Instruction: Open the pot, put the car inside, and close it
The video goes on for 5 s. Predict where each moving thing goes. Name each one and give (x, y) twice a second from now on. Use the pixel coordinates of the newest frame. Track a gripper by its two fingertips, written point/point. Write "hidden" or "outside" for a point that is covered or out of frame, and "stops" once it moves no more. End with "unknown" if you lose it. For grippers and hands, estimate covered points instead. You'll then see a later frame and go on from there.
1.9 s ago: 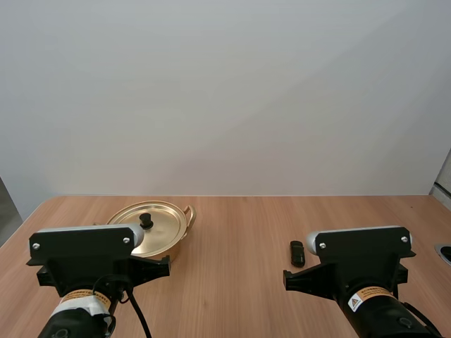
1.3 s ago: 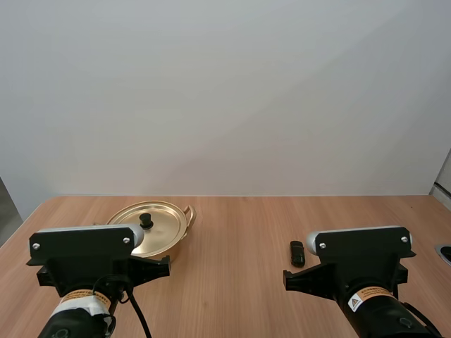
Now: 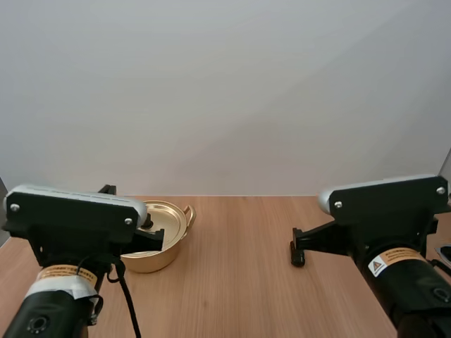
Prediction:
robot's left gripper: (108, 192)/(108, 192) (66, 137)/(66, 137) (110, 135)/(110, 135) (130, 155)/(130, 155) (120, 180)/(151, 190) (127, 210)/(156, 220) (130, 213)/(158, 222) (132, 215)/(158, 224) (134, 214)/(156, 222) (136, 216)/(156, 223) (141, 217)/(153, 221)

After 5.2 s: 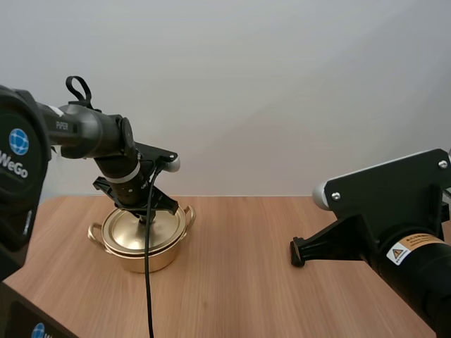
gold pot lid with black knob: (144, 226) (134, 127) (112, 41) (87, 0) (85, 0) hidden (85, 0) (85, 0) hidden hidden hidden
black toy car: (297, 254) (297, 254) (297, 254) (297, 254) (297, 254) (297, 254) (297, 254) (297, 250) (296, 231) (282, 164) (246, 72)
robot's left gripper: (141, 213)/(153, 217) (136, 138)/(149, 142) outside outside outside outside outside outside outside outside outside
robot's right gripper: (337, 205)/(337, 205) (335, 208)/(335, 208) (324, 211)/(324, 211) (313, 212)/(313, 212) (294, 222)/(315, 215) (287, 241)/(309, 237) (286, 253)/(308, 248) (287, 257)/(307, 252) (291, 253)/(304, 249) (288, 161)/(303, 156) (255, 78)/(270, 72)

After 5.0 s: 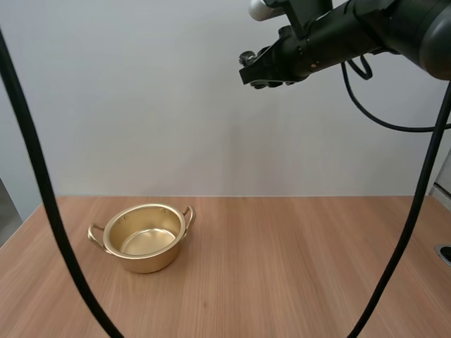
black toy car: (253, 70) (169, 123) (135, 200) (142, 221) (149, 239) stops
robot's right gripper: (267, 81)/(283, 75) (157, 129)/(170, 123) (137, 211)/(147, 202) (148, 243)/(156, 234) (149, 244)/(157, 234) (149, 243)/(157, 233) (143, 242)/(158, 226) (135, 201)/(152, 184) (190, 74)/(217, 64) outside outside

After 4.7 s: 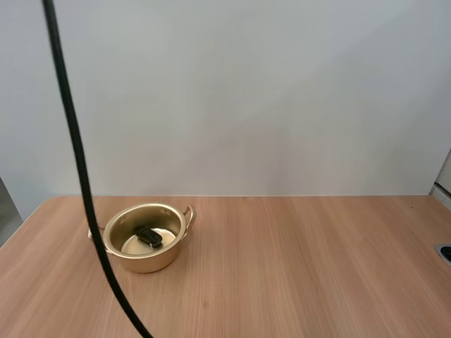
gold pot lid with black knob: hidden hidden (141, 166) (145, 194) (146, 210) (146, 226) stops
robot's left gripper: outside (121, 72)/(138, 77) (140, 157)/(153, 161) (142, 185)/(154, 189) (142, 203)/(154, 207) (143, 214)/(154, 218) (135, 206)/(164, 215) (127, 119)/(165, 122) (112, 158)/(156, 162) (97, 206)/(143, 213) (109, 223)/(139, 224)
robot's right gripper: outside outside outside outside outside outside outside (339, 52)/(339, 52) (327, 116)/(327, 116) (327, 130)/(327, 130) (324, 142)/(324, 142)

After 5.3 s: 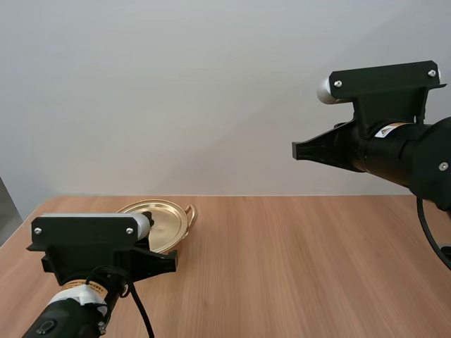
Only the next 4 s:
robot's left gripper: (117, 230)/(146, 230) (120, 232)/(149, 232) (121, 239)/(148, 238) (121, 239)/(148, 238) (121, 239)/(148, 238) (121, 239)/(148, 238) (134, 239)/(135, 239) stops
robot's right gripper: (333, 141)/(333, 141) (336, 142)/(336, 142) (336, 142)/(336, 142) (328, 183)/(328, 183) (327, 227)/(327, 227) (333, 251)/(333, 251) stops

